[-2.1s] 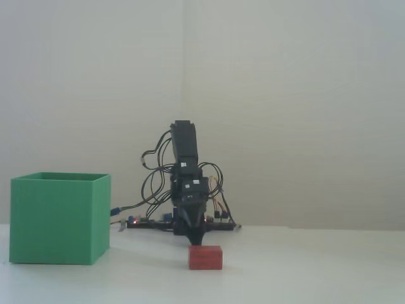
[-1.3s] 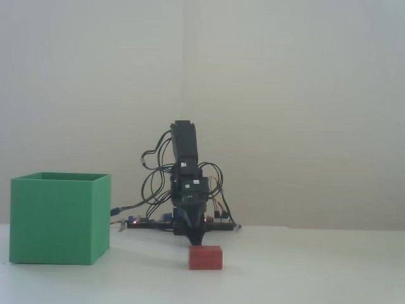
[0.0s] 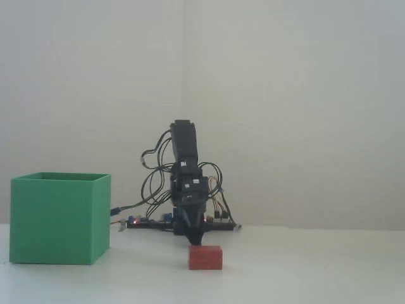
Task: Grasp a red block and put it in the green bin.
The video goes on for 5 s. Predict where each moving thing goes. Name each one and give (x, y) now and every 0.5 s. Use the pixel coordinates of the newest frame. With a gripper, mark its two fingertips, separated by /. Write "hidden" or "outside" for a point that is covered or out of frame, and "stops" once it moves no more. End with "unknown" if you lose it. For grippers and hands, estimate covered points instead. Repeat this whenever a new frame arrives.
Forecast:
black robot gripper: (196, 243)/(196, 244) (189, 143)/(189, 148) (209, 158)/(208, 161) (216, 193)/(215, 192) (217, 204)/(215, 203) (218, 214)/(217, 217) (220, 227)/(217, 226) (215, 243)/(212, 239) (216, 255)/(213, 249) (216, 264)/(212, 256) (207, 270)/(205, 262)

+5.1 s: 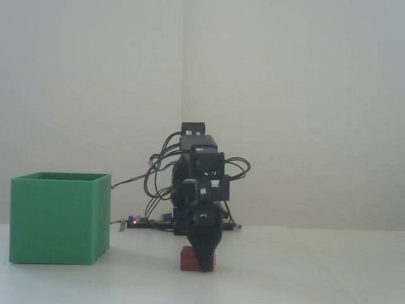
red block: (198, 258) (168, 141) (105, 110) (67, 117) (29, 152) (7, 209) (2, 232) stops
black robot gripper: (206, 271)/(203, 263) (171, 139)/(173, 151) (98, 102)/(113, 124) (56, 110)/(73, 131) (39, 108)/(57, 132) (41, 101)/(59, 127) (70, 95)/(85, 123) (115, 89)/(126, 120) (159, 82)/(166, 117) (178, 186)/(181, 199) (182, 244)/(183, 244)

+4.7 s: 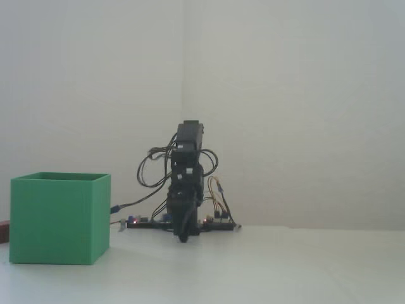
black robot gripper: (182, 238)/(184, 241) (182, 246)/(182, 244) stops

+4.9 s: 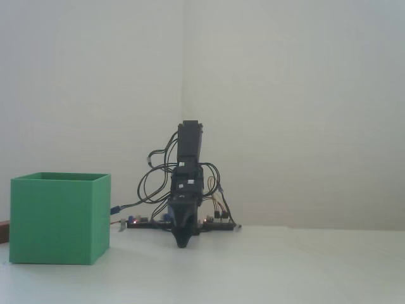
black robot gripper: (182, 246)/(182, 244) (182, 246)/(182, 244) (182, 246)/(182, 244) (182, 246)/(182, 244) (182, 246)/(182, 244) (182, 246)/(182, 244) (174, 233)/(176, 237) (166, 220)/(170, 231) (107, 111)/(121, 136) (31, 102)/(47, 127) (2, 125)/(13, 148)

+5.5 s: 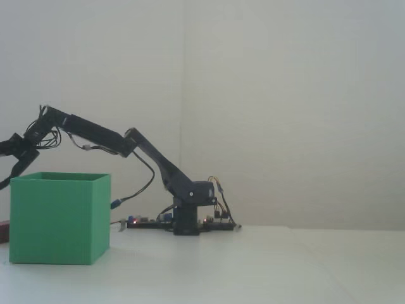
black robot gripper: (0, 170)/(0, 189) (0, 184)/(0, 196) (0, 195)/(0, 206) (0, 209)/(10, 216) (0, 212)/(10, 221) (0, 203)/(0, 216) (0, 198)/(0, 210) (0, 204)/(0, 217) (0, 211)/(0, 223) (0, 212)/(0, 224) (0, 214)/(1, 226)

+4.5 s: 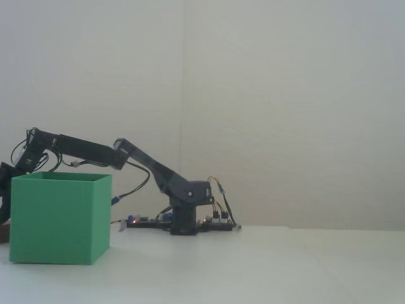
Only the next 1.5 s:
black robot gripper: (0, 212)/(0, 224) (0, 214)/(1, 226) (0, 209)/(1, 222) (0, 200)/(0, 214)

